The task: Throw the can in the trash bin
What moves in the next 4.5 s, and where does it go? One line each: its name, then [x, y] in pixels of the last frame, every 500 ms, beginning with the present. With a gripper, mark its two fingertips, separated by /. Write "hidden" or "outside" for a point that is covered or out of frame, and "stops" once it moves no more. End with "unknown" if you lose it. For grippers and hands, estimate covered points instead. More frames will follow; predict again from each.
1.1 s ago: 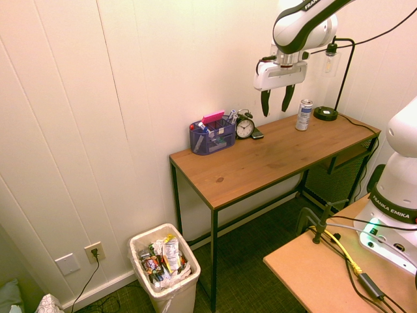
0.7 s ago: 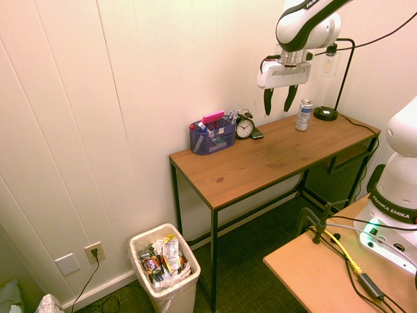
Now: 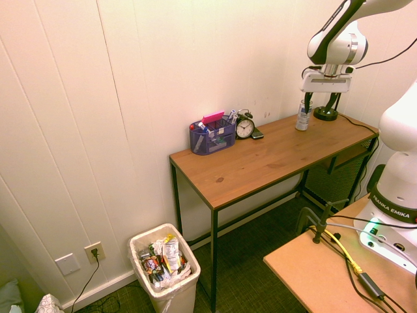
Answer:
silver and blue can: [304, 115] [303, 115] [302, 115] [301, 115] [297, 114] [273, 109] [241, 106] [175, 122] [155, 142] [155, 153]
robot gripper: [306, 113]/[326, 113] [302, 101]/[320, 103] [293, 109]/[310, 109] [294, 111]/[310, 112] [293, 111]/[305, 110] [269, 108]/[281, 105] [237, 107]/[249, 102] [171, 123]/[183, 115] [150, 137]/[162, 128] [148, 139]/[161, 130]

